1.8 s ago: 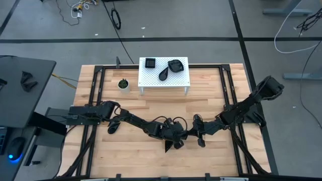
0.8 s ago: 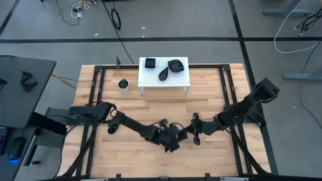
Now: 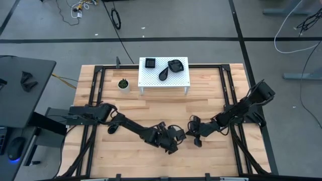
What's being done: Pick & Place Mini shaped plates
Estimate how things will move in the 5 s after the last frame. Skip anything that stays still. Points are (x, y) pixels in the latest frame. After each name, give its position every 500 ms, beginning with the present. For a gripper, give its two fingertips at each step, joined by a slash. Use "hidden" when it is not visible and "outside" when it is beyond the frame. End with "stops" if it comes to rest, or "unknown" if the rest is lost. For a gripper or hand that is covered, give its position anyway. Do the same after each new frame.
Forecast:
robot's left gripper: (174, 135)/(174, 135) (175, 134)/(175, 135) (175, 134)/(175, 134) (175, 134)/(175, 134) (176, 134)/(176, 134) (178, 135)/(178, 136) (179, 136)/(179, 136) (179, 136)/(179, 136) (181, 140)/(181, 141) (181, 138)/(181, 138) (185, 132)/(185, 133)
robot's right gripper: (186, 134)/(186, 134) (183, 134)/(183, 134) (186, 133)/(186, 133) (183, 136)/(183, 136) (179, 136)/(179, 136) (183, 137)/(183, 137) (188, 143)/(188, 143) (183, 139)/(183, 139) (182, 133)/(182, 133) (189, 128)/(189, 128) (196, 130)/(196, 130)

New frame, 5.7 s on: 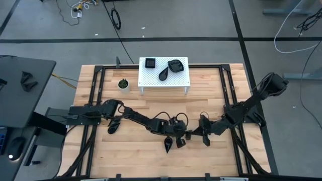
robot's left gripper: (186, 131)/(186, 131) (185, 127)/(185, 127) (167, 124)/(167, 124) (170, 132)/(170, 133) (176, 131)/(177, 132) (181, 128)/(184, 130) (179, 131)/(182, 133) (181, 131)/(181, 131) (181, 130)/(181, 130) (181, 129)/(181, 129) (179, 127)/(184, 131)
robot's right gripper: (192, 133)/(192, 133) (189, 130)/(189, 130) (202, 133)/(203, 131) (186, 134)/(187, 133) (184, 122)/(184, 121) (202, 122)/(202, 122) (202, 123)/(202, 122) (202, 123)/(202, 123) (199, 136)/(199, 135) (192, 131)/(192, 131) (191, 130)/(191, 130)

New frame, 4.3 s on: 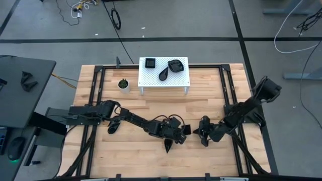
black square mini plate: (186, 130) (187, 130) (187, 130) (186, 130) (186, 130) (186, 130) (184, 129) (184, 128) (180, 122) (165, 101) hidden
robot's left gripper: (181, 129)/(181, 130) (180, 127)/(182, 129) (178, 127)/(183, 130) (176, 128)/(179, 132) (186, 133)/(187, 139) (186, 134)/(186, 139) (183, 132)/(183, 136) (184, 132)/(184, 132) (181, 130)/(181, 130) (162, 96)/(162, 96) (152, 71)/(152, 71)
robot's right gripper: (193, 132)/(194, 132) (191, 130)/(191, 130) (191, 130)/(191, 130) (191, 130)/(191, 130) (195, 135)/(195, 135) (200, 142)/(200, 141) (203, 144)/(203, 144) (203, 144)/(202, 143) (203, 144)/(202, 143) (198, 134)/(198, 133) (193, 110)/(193, 110)

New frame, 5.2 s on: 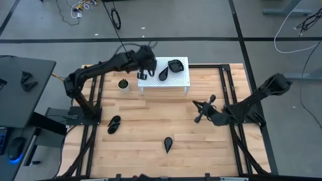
black teardrop mini plate: (115, 121) (115, 121) (115, 121) (115, 121) (115, 121) (118, 119) (127, 115) (131, 107) hidden (124, 116) (131, 116)
robot's left gripper: (151, 62)/(151, 62) (151, 63)/(151, 63) (150, 62)/(150, 65) (138, 69)/(141, 75) (122, 120)/(125, 122) (106, 129)/(106, 130) (114, 124)/(114, 124) (134, 116)/(134, 116) (113, 112)/(116, 114) (122, 113)/(124, 117) (128, 115)/(128, 115)
robot's right gripper: (192, 102)/(193, 102) (191, 93)/(191, 92) (188, 93)/(188, 92) (181, 94)/(181, 93) (177, 89)/(177, 89) (176, 91)/(176, 91) stops

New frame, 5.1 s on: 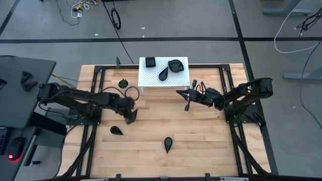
black teardrop mini plate: (132, 116) (143, 101) (154, 85) (163, 74) (164, 75) (164, 75) (164, 75) (163, 75) stops
robot's left gripper: (132, 114)/(132, 114) (155, 82)/(155, 82) (162, 68)/(162, 68) (162, 72)/(163, 72) (162, 71)/(165, 73) (166, 77)/(167, 78) (159, 75)/(159, 75) (161, 75)/(161, 75) (169, 78)/(169, 78) (166, 76)/(166, 76) (166, 76)/(166, 76)

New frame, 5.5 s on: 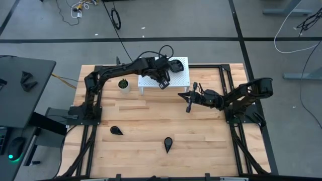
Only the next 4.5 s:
black teardrop mini plate: (116, 131) (116, 131) (116, 131) (116, 131) (116, 131) (118, 133) (118, 133) hidden (130, 134) (145, 119)
robot's left gripper: (162, 77)/(162, 78) (158, 71)/(158, 72) (153, 87)/(153, 88) (133, 114)/(134, 115) (110, 127)/(111, 129) (134, 133)/(134, 134) (113, 132)/(115, 134) (112, 132)/(114, 134) (119, 134)/(119, 135) (141, 120)/(141, 120)
robot's right gripper: (178, 94)/(178, 94) (178, 94)/(178, 94) (178, 94)/(178, 94) (176, 106)/(176, 106) stops

